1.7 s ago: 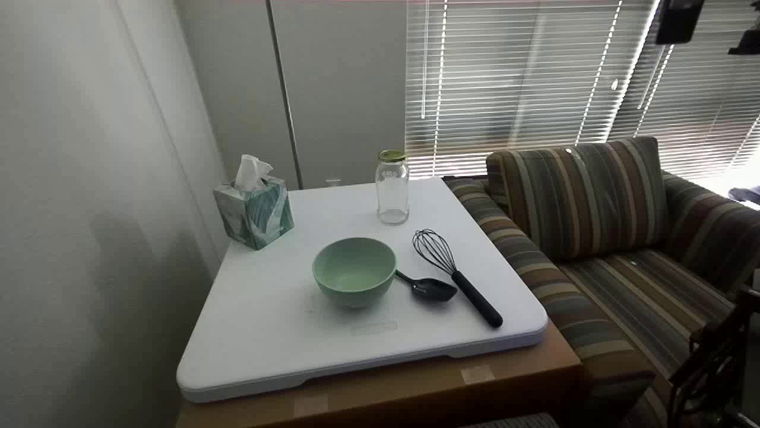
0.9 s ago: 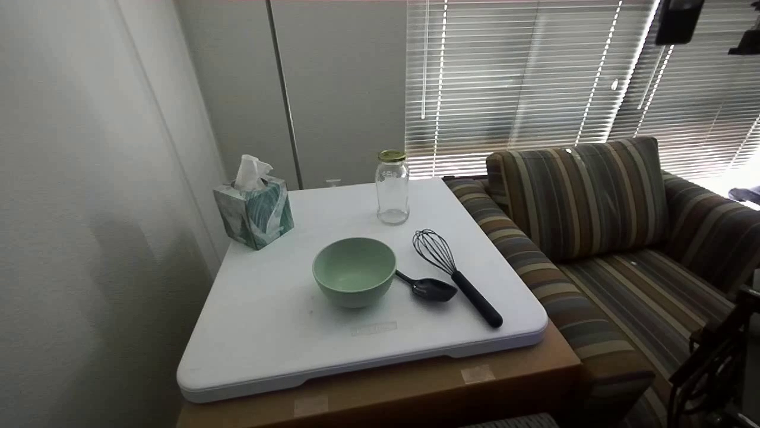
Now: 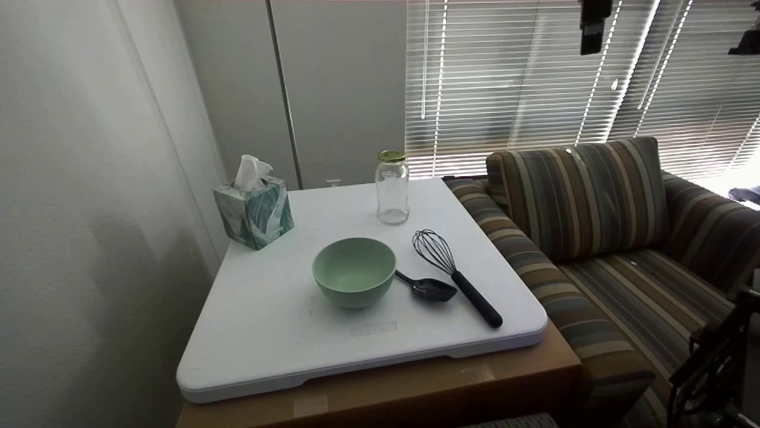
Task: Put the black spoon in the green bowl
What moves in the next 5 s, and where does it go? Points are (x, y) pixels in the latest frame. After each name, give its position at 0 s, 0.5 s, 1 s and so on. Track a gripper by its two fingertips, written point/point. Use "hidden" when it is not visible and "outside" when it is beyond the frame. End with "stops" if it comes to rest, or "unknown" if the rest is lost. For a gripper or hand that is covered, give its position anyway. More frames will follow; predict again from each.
green bowl: (354, 272) (354, 272) (354, 272) (354, 272) (354, 272) (354, 272) (354, 272) (351, 272) (343, 271) stops
gripper: (585, 25)/(589, 48) (516, 90)/(519, 111) (507, 108)/(508, 128) (479, 166)/(463, 184) (451, 193)/(428, 212) (429, 187)/(400, 204) (446, 219)/(418, 238) (448, 252)/(423, 276) (430, 258)/(405, 283) (418, 248)/(394, 273) (414, 240)/(393, 269)

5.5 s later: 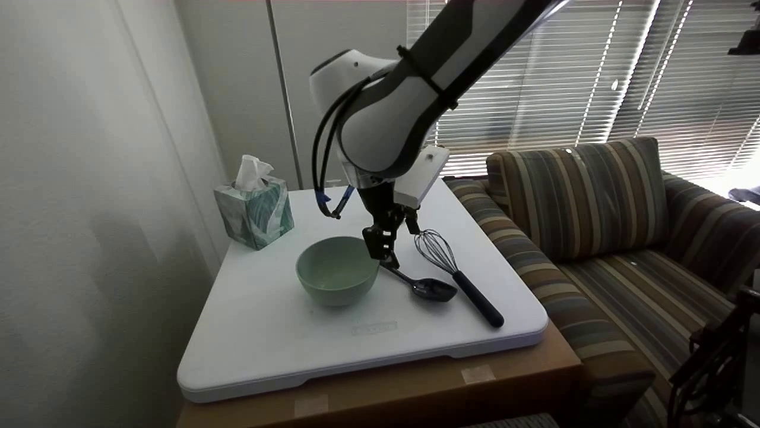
black spoon: (408, 275) (408, 275) (408, 275) (408, 275) (408, 275) (410, 272) (413, 269) (411, 269) (386, 258) (346, 231) (312, 211)
green bowl: (337, 270) (337, 270) (333, 270) (320, 270) (302, 278) stops
gripper: (412, 233)/(394, 264) (415, 231)/(397, 254) (410, 241)/(391, 262) (397, 254)/(378, 279) (395, 253)/(384, 266) (398, 253)/(388, 264) (396, 257)/(392, 262) (391, 261)/(387, 265) (364, 250)/(359, 254) (325, 221)/(321, 226) (279, 194)/(274, 197)

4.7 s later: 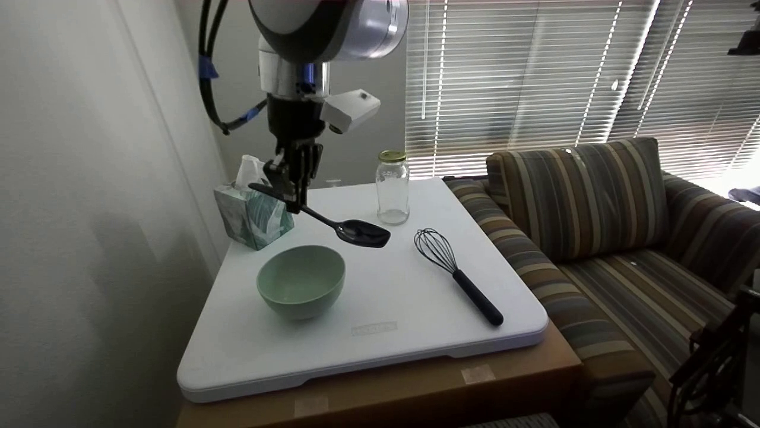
black spoon: (323, 218) (306, 208) (332, 226) (326, 227) (314, 228) (268, 231) (249, 259) (255, 265) (262, 269) stops
gripper: (299, 205)/(294, 209) (280, 196)/(277, 199) (308, 220)/(308, 222) (308, 221)/(308, 223) (292, 220)/(291, 223) (244, 221)/(243, 225) (231, 249)/(230, 253) (236, 256)/(235, 260) (245, 260)/(244, 265) (248, 251)/(245, 267) (251, 238)/(239, 257)

